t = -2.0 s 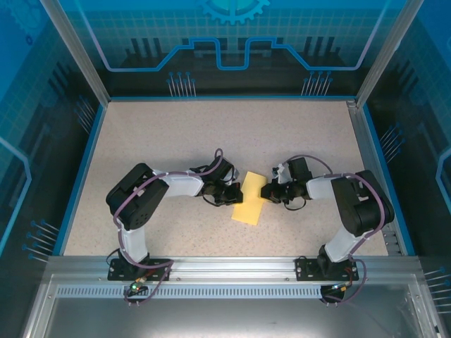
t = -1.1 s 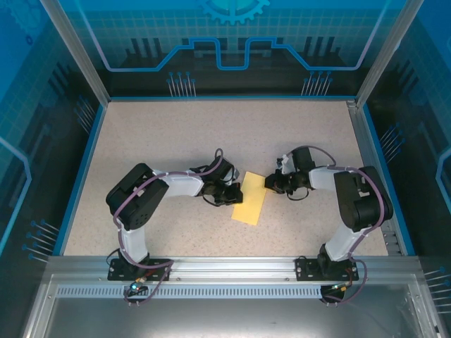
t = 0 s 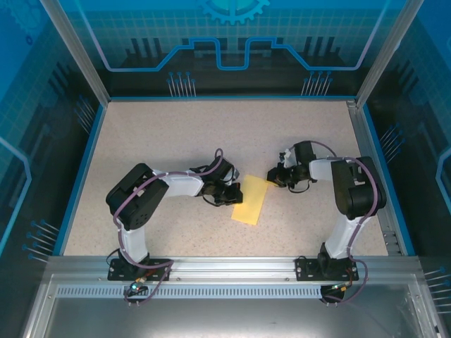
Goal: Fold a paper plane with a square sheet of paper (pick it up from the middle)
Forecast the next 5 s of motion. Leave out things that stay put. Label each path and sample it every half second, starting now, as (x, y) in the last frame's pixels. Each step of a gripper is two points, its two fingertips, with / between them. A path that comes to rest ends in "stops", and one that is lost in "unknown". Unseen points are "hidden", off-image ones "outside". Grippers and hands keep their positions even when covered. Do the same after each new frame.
robot's left gripper: (241, 203)/(241, 202) (241, 203)/(241, 202) (241, 202)/(241, 202) (240, 203)/(241, 202) (240, 202)/(240, 202) (229, 199)/(237, 197) (206, 173)/(223, 164) (187, 151)/(200, 137) (187, 147)/(198, 132) stops
robot's right gripper: (266, 180)/(267, 181) (267, 178)/(268, 179) (265, 177)/(266, 178) (267, 178)/(269, 179) (262, 191)/(267, 192) (259, 195)/(265, 197) (255, 190)/(258, 191) (252, 189)/(255, 190) (252, 187)/(256, 188) stops

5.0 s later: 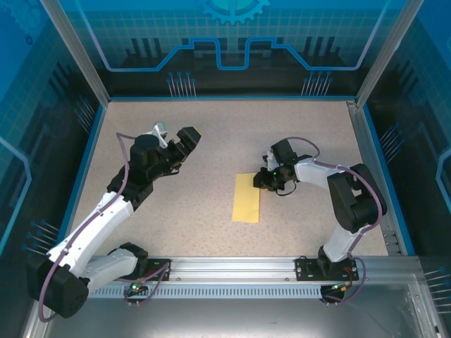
robot's left gripper: (188, 149)/(199, 133) (195, 170)/(209, 156) (201, 184)/(217, 171) (216, 199)/(231, 190) (226, 206)/(238, 200) (232, 206)/(244, 201) (233, 208)/(243, 204) (239, 203)/(244, 201) (239, 202)/(246, 199) stops
robot's right gripper: (254, 186)/(258, 187) (256, 190)/(262, 192) (250, 196)/(255, 197) (250, 198)/(255, 199) (257, 202)/(264, 203) (257, 202)/(266, 203) (257, 203)/(267, 204) (247, 215)/(258, 210) (237, 222)/(248, 209) (234, 217)/(242, 207) (239, 214)/(241, 212)

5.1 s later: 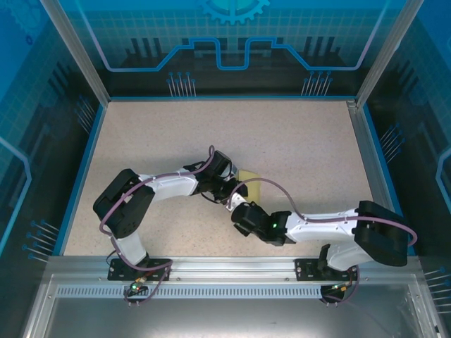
robot's left gripper: (239, 200)/(247, 197) (234, 196)/(244, 192) (231, 199)/(245, 193) (241, 193)/(248, 190) (239, 198)/(245, 195) (244, 198)/(251, 195) (241, 201)/(245, 199) (243, 197)/(246, 196) (242, 198)/(245, 197) (240, 199)/(244, 197) (232, 193)/(242, 189)
robot's right gripper: (240, 212)/(240, 211) (245, 209)/(245, 209) (242, 210)/(243, 209) (245, 209)/(253, 204) (253, 210)/(255, 211) (253, 215)/(255, 216) (252, 207)/(263, 203) (238, 227)/(249, 213) (238, 215)/(243, 209) (245, 210)/(245, 209) (252, 205)/(252, 205)

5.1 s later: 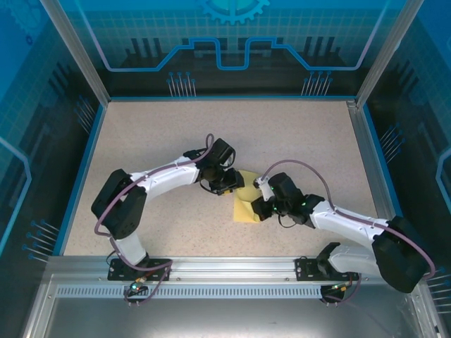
robot's left gripper: (232, 191)/(241, 188) (228, 195)/(236, 192) (230, 199)/(238, 196) (234, 202)/(242, 200) (241, 201)/(247, 199) (245, 199)/(251, 197) (246, 201)/(250, 200) (248, 200)/(250, 199) (247, 202)/(248, 202) (249, 199)/(250, 199) (247, 203)/(247, 203)

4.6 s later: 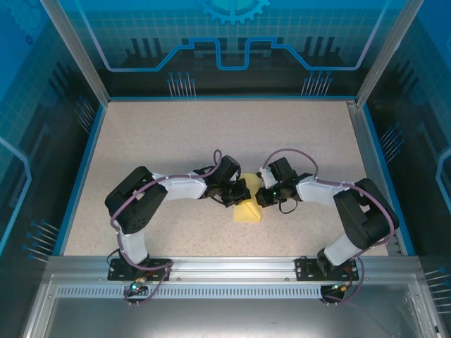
robot's right gripper: (258, 200)/(258, 200) (257, 200)/(258, 200) (254, 194)/(259, 193) (249, 208)/(251, 208) (251, 215)/(253, 215) (253, 218)/(255, 218) (258, 225)/(260, 225) (255, 209)/(258, 210) (254, 215)/(256, 216) stops

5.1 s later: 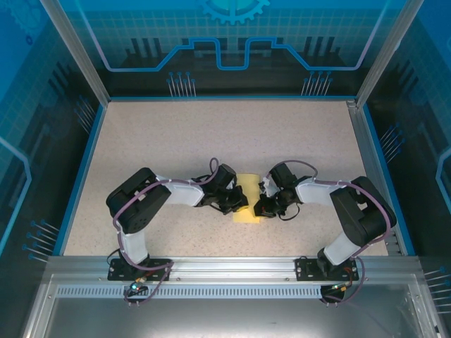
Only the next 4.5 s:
robot's left gripper: (246, 206)/(246, 206) (242, 202)/(243, 202) (238, 198)/(239, 198) (235, 195)/(235, 195) (226, 187)/(227, 186) (242, 195)/(243, 195) (239, 200)/(239, 200) stops
robot's right gripper: (255, 216)/(255, 216) (254, 215)/(254, 215) (254, 215)/(254, 215) (254, 215)/(254, 215) (254, 215)/(254, 215) (254, 215)/(254, 215) (251, 212)/(252, 212) (244, 209)/(244, 209) (250, 217)/(251, 217) (260, 217)/(264, 218)

